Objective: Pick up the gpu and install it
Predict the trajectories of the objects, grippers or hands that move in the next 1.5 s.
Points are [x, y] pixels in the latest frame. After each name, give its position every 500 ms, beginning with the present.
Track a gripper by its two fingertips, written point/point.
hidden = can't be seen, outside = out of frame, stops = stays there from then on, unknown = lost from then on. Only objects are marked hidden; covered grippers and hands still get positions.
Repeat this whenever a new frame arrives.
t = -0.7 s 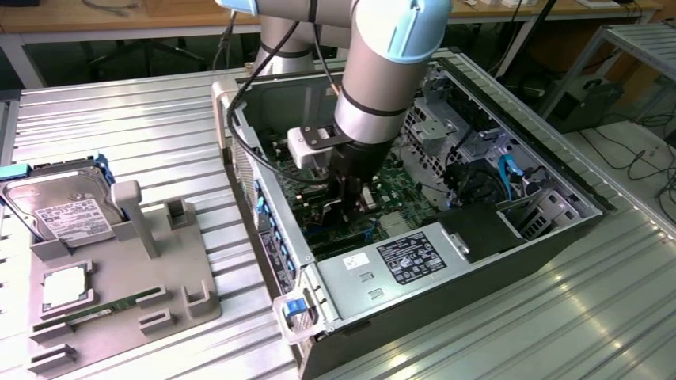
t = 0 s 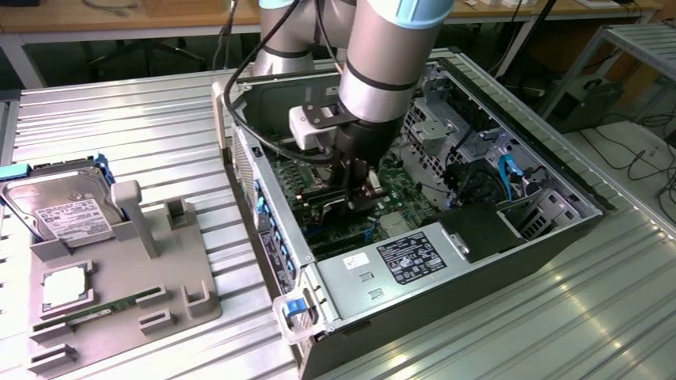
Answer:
gripper: [336, 187]/[348, 212] [338, 181]/[351, 206] [340, 184]/[349, 203] [343, 191]/[346, 197]

